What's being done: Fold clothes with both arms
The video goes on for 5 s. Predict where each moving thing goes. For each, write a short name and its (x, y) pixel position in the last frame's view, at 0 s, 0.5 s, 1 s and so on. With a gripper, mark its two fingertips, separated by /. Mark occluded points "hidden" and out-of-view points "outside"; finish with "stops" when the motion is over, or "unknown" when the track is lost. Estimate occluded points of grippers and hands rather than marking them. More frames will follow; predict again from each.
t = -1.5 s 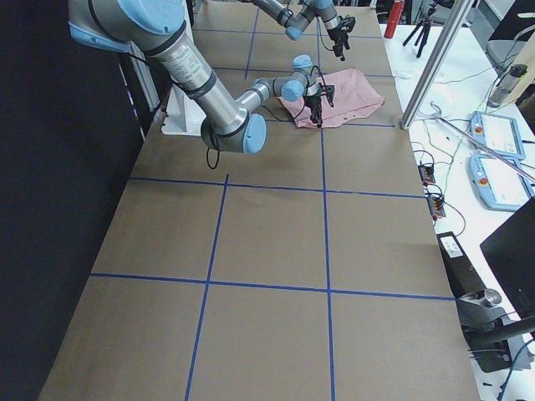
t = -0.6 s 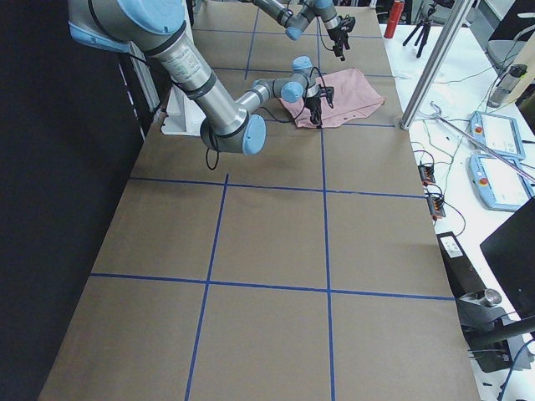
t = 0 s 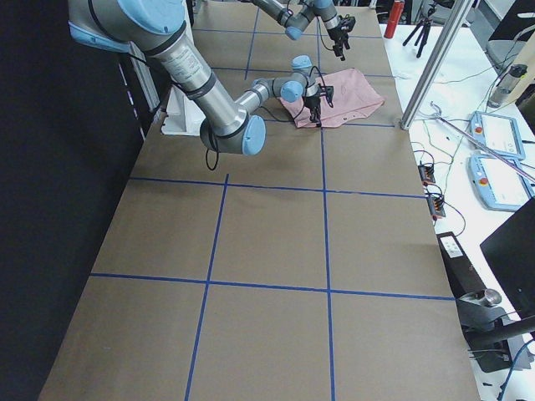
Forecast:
pink shirt: (335, 99) (323, 109) (311, 119) (305, 124) stops
robot's left gripper: (348, 51)/(344, 61) (349, 50)/(344, 61) (348, 51)/(343, 62) (347, 52)/(343, 62) (321, 62)/(318, 68) (282, 76)/(282, 82) (259, 91)/(260, 98) (255, 96)/(256, 102) (255, 98)/(256, 104) stops
robot's right gripper: (319, 126)/(319, 127) (303, 135)/(303, 135) (276, 141)/(276, 141) (272, 136)/(272, 141) (267, 121)/(265, 137) stops

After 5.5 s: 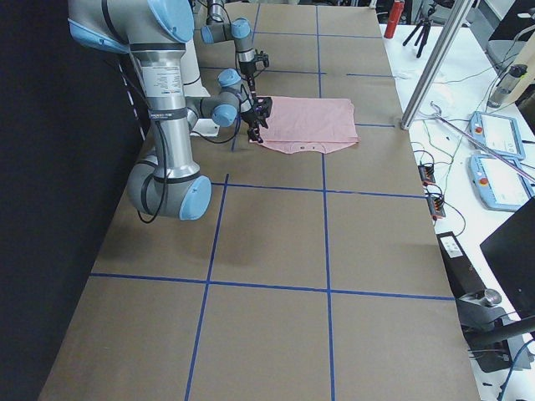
robot's right gripper: (265, 127)/(262, 142) (265, 135)/(262, 146) stops

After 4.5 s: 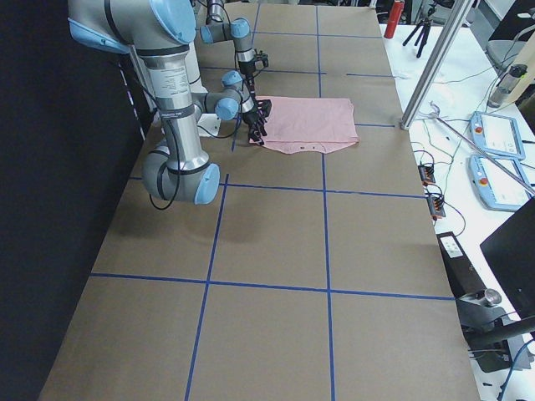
pink shirt: (305, 124) (306, 124) (306, 124) (307, 124) (301, 122) (295, 121) (289, 120) (291, 120) stops
robot's left gripper: (254, 98)/(254, 98) (254, 98)/(254, 98) (254, 97)/(254, 98) (254, 95)/(254, 95) (244, 66)/(244, 66) (253, 61)/(253, 61) (284, 68)/(284, 68) (303, 81)/(303, 81) (309, 82)/(308, 84) (311, 62)/(307, 70) (310, 51)/(305, 60)
robot's right gripper: (265, 136)/(263, 145) (265, 137)/(263, 145) (264, 140)/(264, 143) (265, 135)/(265, 136) (255, 114)/(255, 114) (256, 111)/(256, 111) (282, 118)/(281, 119) (304, 127)/(303, 128) (311, 127)/(311, 130) (309, 111)/(307, 123) (305, 103)/(306, 116)

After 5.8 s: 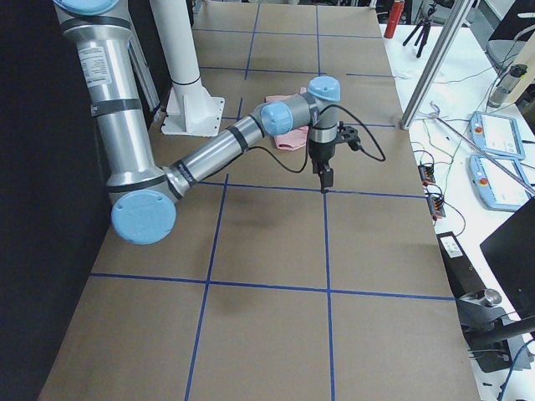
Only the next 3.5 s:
robot's left gripper: outside/(313, 3) outside outside outside outside outside stops
robot's right gripper: (315, 176)/(323, 195) (279, 240)/(287, 265) (257, 262)/(260, 292) (258, 274)/(261, 305) (259, 275)/(261, 305) (258, 276)/(260, 306) (258, 276)/(260, 307) (252, 278)/(255, 309)

